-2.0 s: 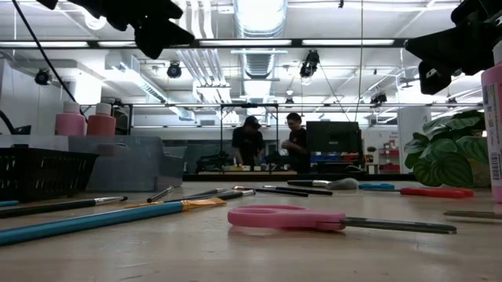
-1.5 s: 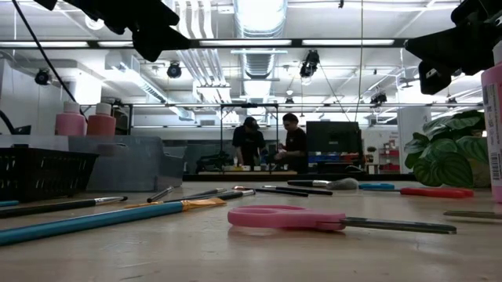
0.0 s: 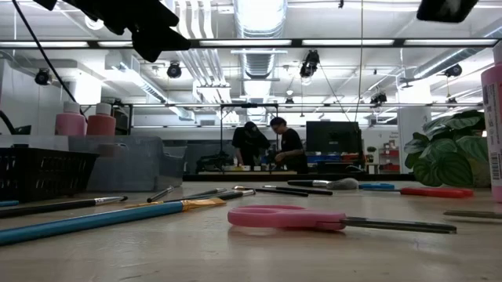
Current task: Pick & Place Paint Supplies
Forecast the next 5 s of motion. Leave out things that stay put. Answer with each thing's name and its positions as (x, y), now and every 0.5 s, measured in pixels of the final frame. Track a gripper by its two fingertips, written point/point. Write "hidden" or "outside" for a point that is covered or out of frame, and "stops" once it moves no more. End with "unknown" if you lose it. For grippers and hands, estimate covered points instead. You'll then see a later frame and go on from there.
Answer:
pink paint bottle: (494, 125) (494, 125) (494, 125) (494, 125) (493, 125) (492, 125) (474, 118) (428, 101) (382, 84) (324, 80) (272, 97)
robot's right gripper: (473, 8)/(473, 8) (495, 2)/(495, 2) outside/(495, 32) outside/(498, 76) outside outside/(500, 106) outside outside/(485, 79) (417, 31)/(407, 51) (324, 51)/(321, 64) (274, 61)/(274, 77)

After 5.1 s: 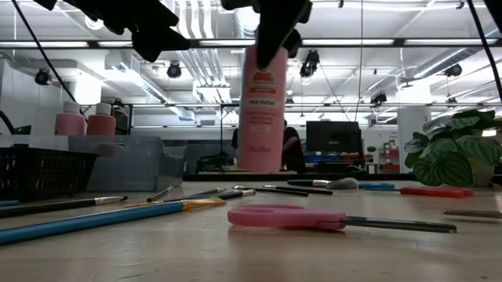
pink paint bottle: (263, 101) (247, 111) (249, 123) (248, 128) stops
robot's left gripper: (189, 45)/(176, 23) (187, 50)/(173, 29) (174, 71)/(159, 55) (173, 72)/(157, 56) (173, 72)/(157, 56) (173, 72)/(157, 56) (173, 73)/(157, 57) stops
robot's right gripper: (266, 63)/(266, 79) (252, 71)/(254, 88) (255, 88)/(256, 103) (251, 90)/(253, 105) (250, 87)/(253, 109) (270, 22)/(267, 55) outside outside/(373, 17) outside/(411, 7) outside outside/(424, 5)

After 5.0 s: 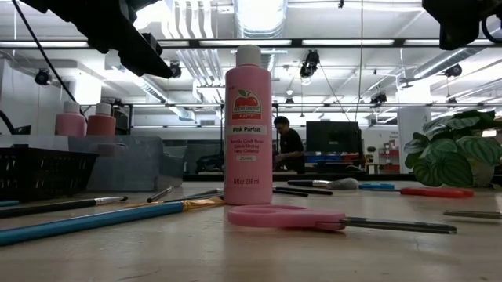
robot's left gripper: (171, 75)/(155, 59) (171, 75)/(155, 59) (171, 75)/(155, 59) (183, 50)/(176, 21) (216, 52)/(220, 27) (239, 46)/(251, 16) (244, 58)/(253, 27) (251, 74)/(262, 47) (251, 88)/(264, 64) (253, 85)/(261, 69) (255, 81)/(259, 74)

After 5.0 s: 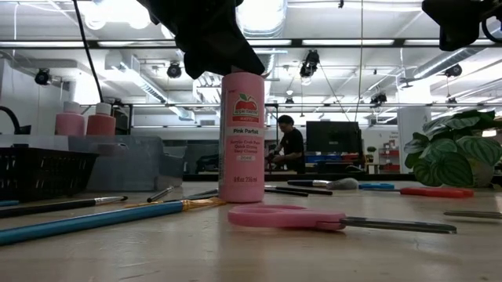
pink paint bottle: (242, 130) (243, 128) (241, 94) (191, 68) (131, 68) (93, 78) (74, 92) (62, 110) (64, 129) (64, 134) (63, 135)
robot's left gripper: (255, 81)/(259, 74) (257, 77)/(260, 70) (260, 46)/(264, 38) (200, 29)/(205, 23) (127, 37)/(134, 35) (105, 51)/(113, 49) (89, 54)/(96, 51) (77, 81)/(85, 80) (80, 101)/(89, 98) (80, 104)/(90, 101) (78, 104)/(97, 99)

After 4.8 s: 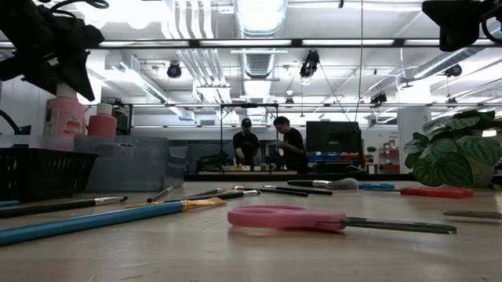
robot's left gripper: (80, 104)/(95, 100) (78, 102)/(100, 96) (97, 75)/(115, 64) (146, 53)/(155, 37) (193, 36)/(192, 11) outside outside (73, 62)/(87, 38) outside outside outside

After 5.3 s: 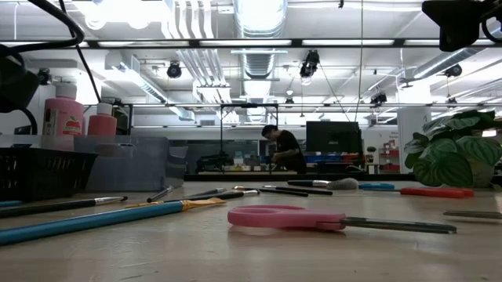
blue-handled paintbrush: (9, 203) (16, 204) (17, 204) (49, 139) (80, 74) (144, 87) (156, 113) (151, 134) (145, 154) (145, 156) (144, 175)
robot's left gripper: outside outside outside outside (106, 71)/(107, 70) (158, 85)/(159, 85) (161, 107)/(162, 106) (158, 129)/(159, 129) (151, 155)/(152, 155) (150, 156)/(151, 156) (146, 156)/(156, 156)

